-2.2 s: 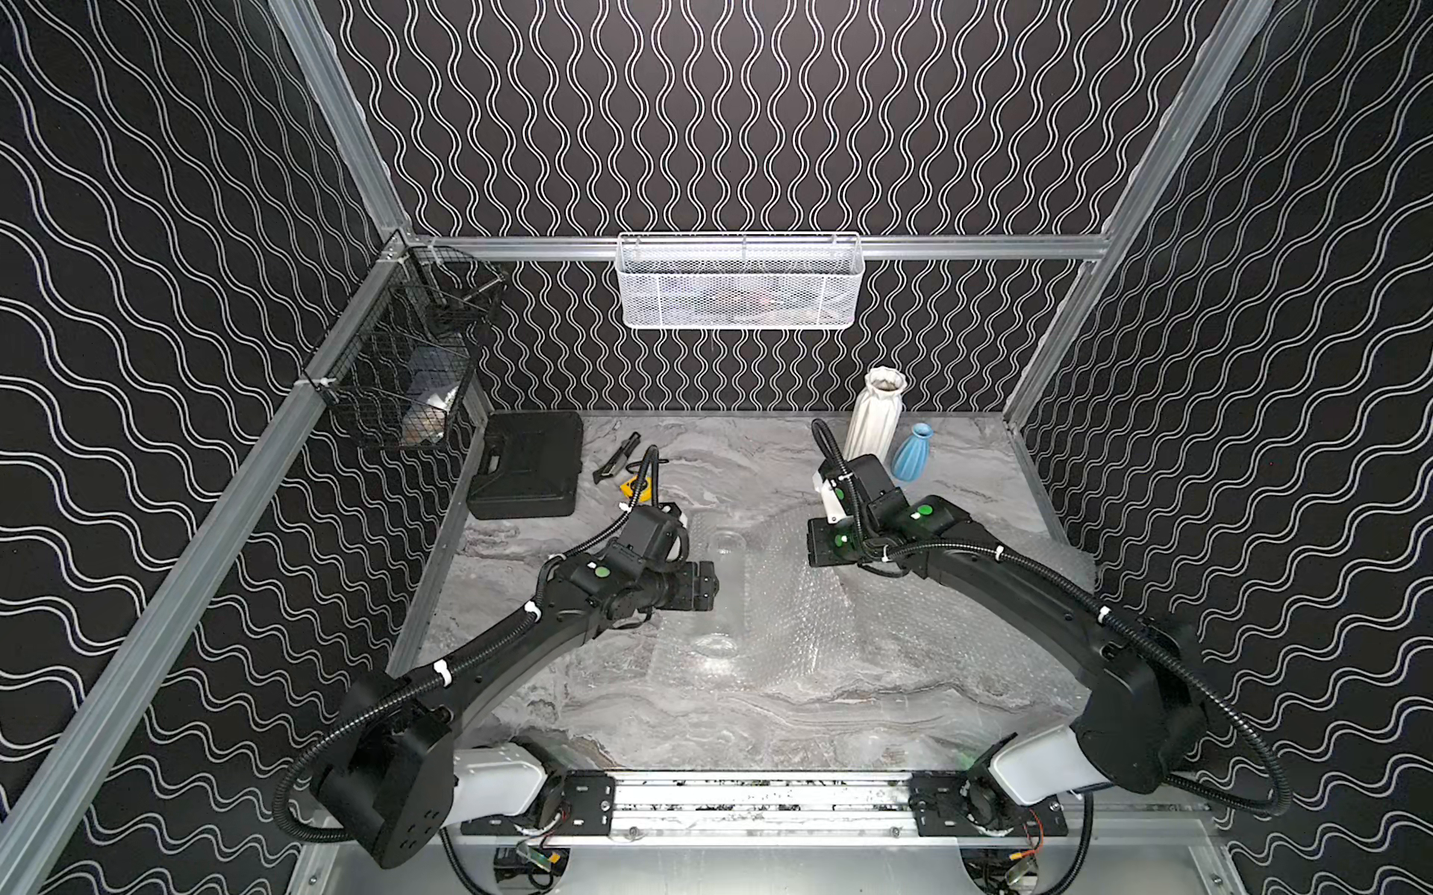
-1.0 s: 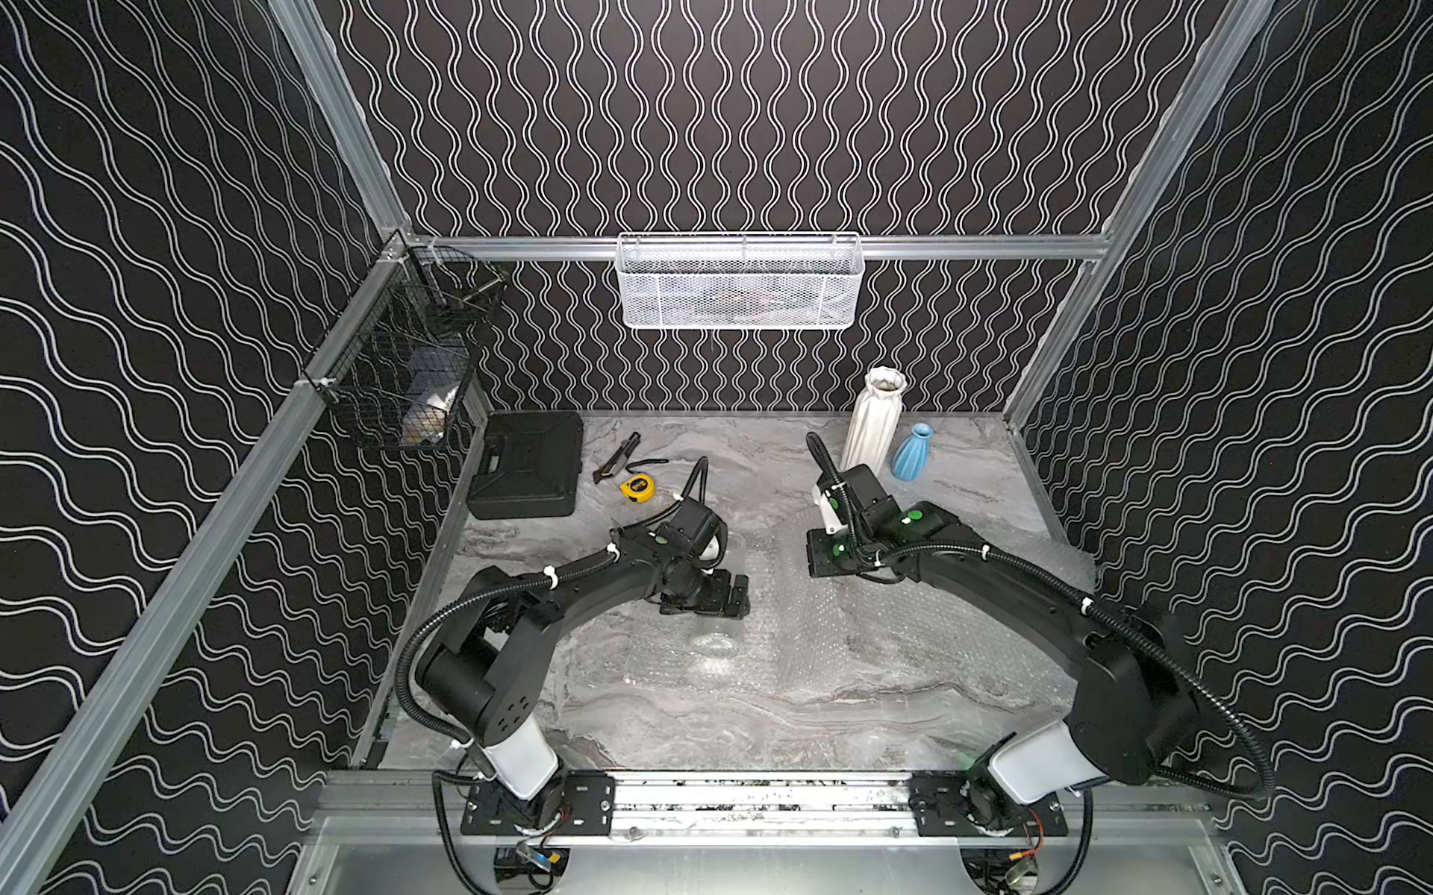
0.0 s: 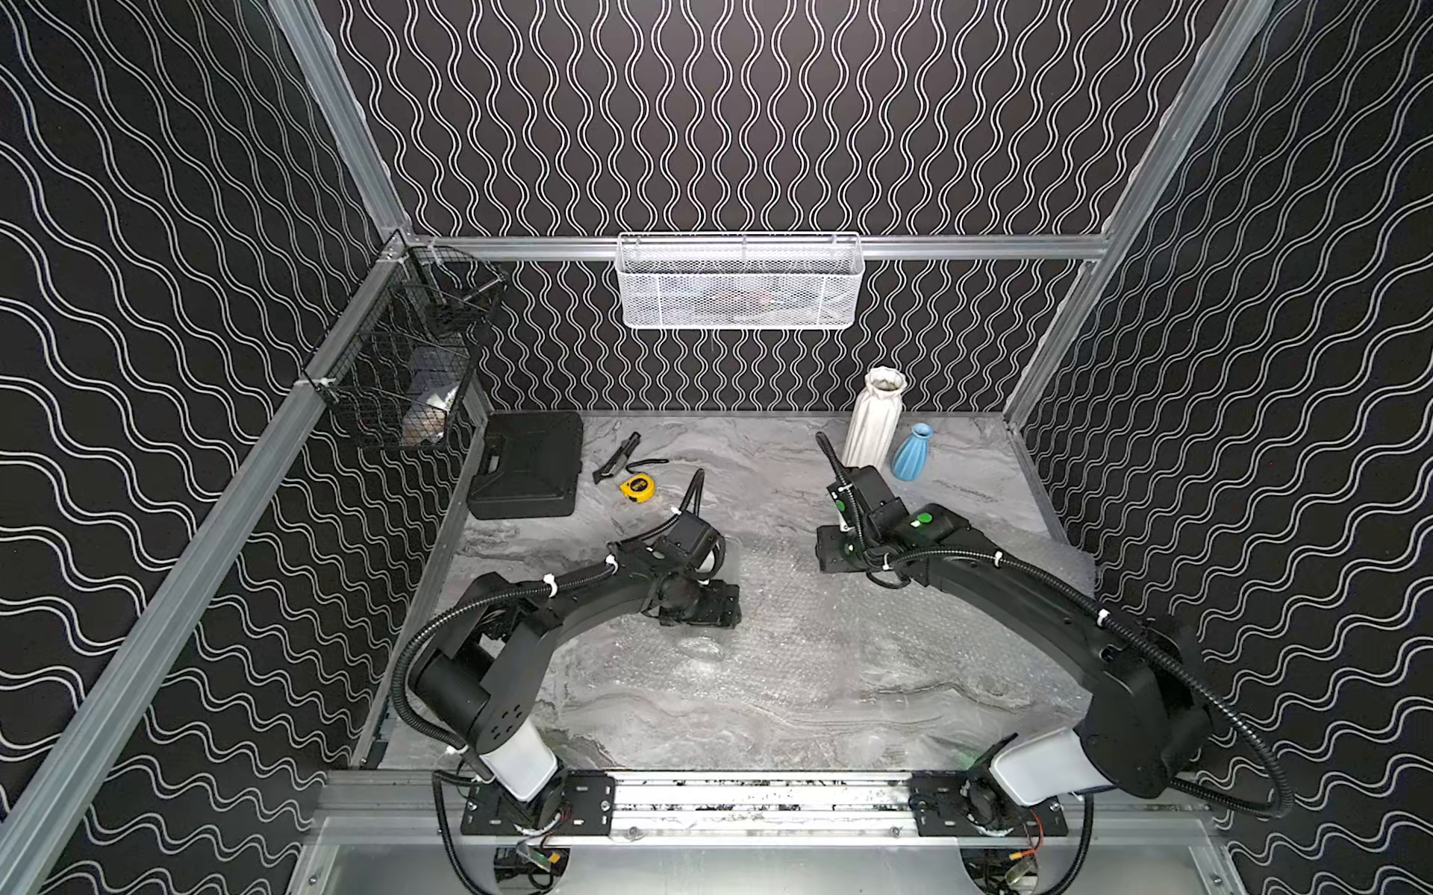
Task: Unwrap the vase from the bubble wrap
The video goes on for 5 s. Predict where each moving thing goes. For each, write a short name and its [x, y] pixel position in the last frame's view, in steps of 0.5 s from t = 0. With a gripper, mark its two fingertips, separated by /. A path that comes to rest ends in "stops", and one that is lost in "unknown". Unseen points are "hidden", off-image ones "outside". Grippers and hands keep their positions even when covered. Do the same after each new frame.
clear glass vase: [714, 595] [730, 573] [744, 560] [761, 559] [771, 563] [776, 558] [784, 530] [799, 486] [810, 457] [816, 443] [817, 439]
robot's left gripper: [697, 616]/[740, 618] [706, 590]/[748, 594] [726, 574]/[766, 586] [749, 580]/[786, 597] [760, 584]/[795, 604] [756, 578]/[799, 602] [695, 550]/[750, 571] [641, 558]/[697, 576] stops
robot's right gripper: [819, 551]/[851, 549] [813, 548]/[849, 549] [783, 532]/[810, 540] [771, 529]/[791, 536] [768, 532]/[783, 539] [773, 529]/[788, 535] [789, 487]/[811, 491] [799, 446]/[826, 446] [803, 426]/[835, 423] stops

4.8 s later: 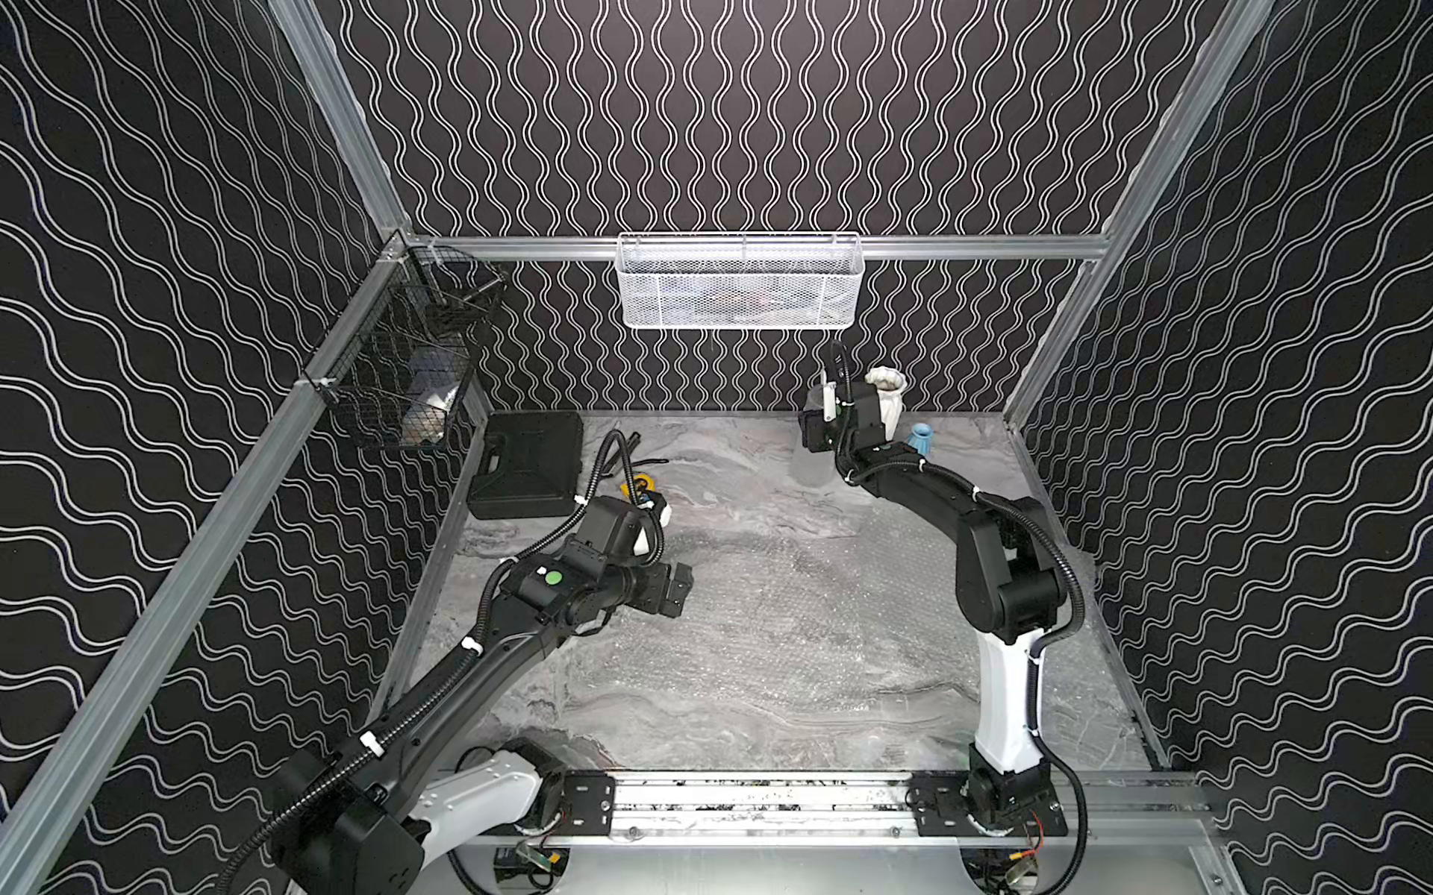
robot's left gripper: [636, 565]/[691, 583] [636, 565]/[691, 583] [636, 566]/[691, 585] [635, 567]/[691, 586] [622, 565]/[680, 580] [582, 548]/[645, 546] [551, 546]/[612, 540] [546, 553]/[606, 551] [540, 548]/[598, 543] [557, 535]/[611, 534] [568, 533]/[622, 535]
robot's right gripper: [805, 415]/[837, 411] [803, 417]/[835, 412] [801, 414]/[842, 409] [807, 402]/[856, 394] [849, 430]/[904, 427] [912, 487]/[973, 494] [938, 527]/[999, 540] [940, 541]/[1001, 556] [956, 545]/[1013, 567] [942, 535]/[995, 555] [932, 530]/[984, 547]

